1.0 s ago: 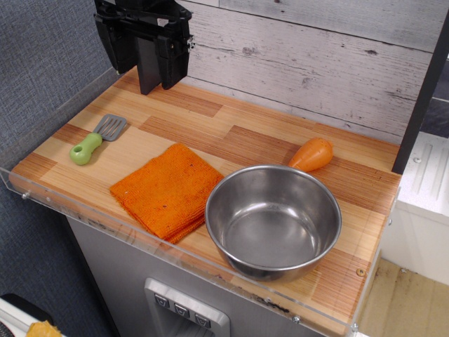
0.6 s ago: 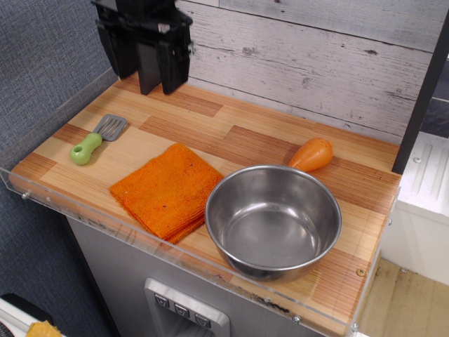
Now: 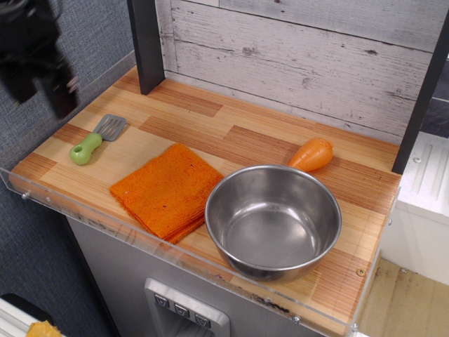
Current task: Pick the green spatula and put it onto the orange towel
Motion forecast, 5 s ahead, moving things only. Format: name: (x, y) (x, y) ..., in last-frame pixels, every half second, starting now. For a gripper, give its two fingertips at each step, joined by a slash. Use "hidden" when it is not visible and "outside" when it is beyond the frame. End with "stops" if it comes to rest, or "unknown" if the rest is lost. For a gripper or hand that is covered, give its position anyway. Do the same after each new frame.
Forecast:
green-handled spatula: (99, 138) (99, 138) (99, 138) (99, 138) (98, 139) (95, 131) (113, 88) (163, 142) (177, 180) (176, 187) (176, 188)
black robot gripper: (24, 101)/(64, 117) (24, 135)/(63, 147) (44, 135)/(83, 147) (60, 139)/(98, 151) (66, 143)/(95, 152) (73, 137)/(90, 144) (88, 94)/(107, 102) (140, 149)/(159, 157) (154, 187)/(173, 196) (146, 188)/(179, 205) (126, 118)/(173, 144)

